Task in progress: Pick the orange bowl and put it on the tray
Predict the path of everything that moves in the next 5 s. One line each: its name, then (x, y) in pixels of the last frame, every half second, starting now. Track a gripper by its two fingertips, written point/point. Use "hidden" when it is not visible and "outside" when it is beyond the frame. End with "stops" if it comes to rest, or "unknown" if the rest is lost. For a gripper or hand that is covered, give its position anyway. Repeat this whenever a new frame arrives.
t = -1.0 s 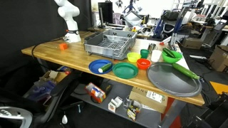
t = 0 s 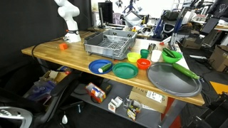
gripper: (199, 40)/(197, 43) (199, 40)/(197, 43) (185, 45)/(176, 47) (176, 50)/(165, 51) (177, 50)/(166, 51) (171, 51)/(158, 51) (161, 61)/(148, 60) (159, 66)/(147, 63) (155, 67)/(148, 64) (150, 65)/(149, 64) (150, 63)/(150, 63)

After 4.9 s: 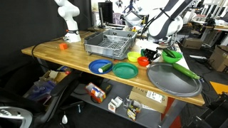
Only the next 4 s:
orange bowl: (144, 62) (150, 64) (159, 70) (170, 76) (170, 75) (172, 75) stops
gripper: (150, 63)/(149, 63) (157, 65)/(156, 65) (167, 72)/(166, 71) (179, 80)/(178, 79) (177, 79)/(176, 78) (181, 85)/(175, 81) (184, 79)/(173, 70) (180, 70)/(169, 61) (175, 63)/(163, 55)

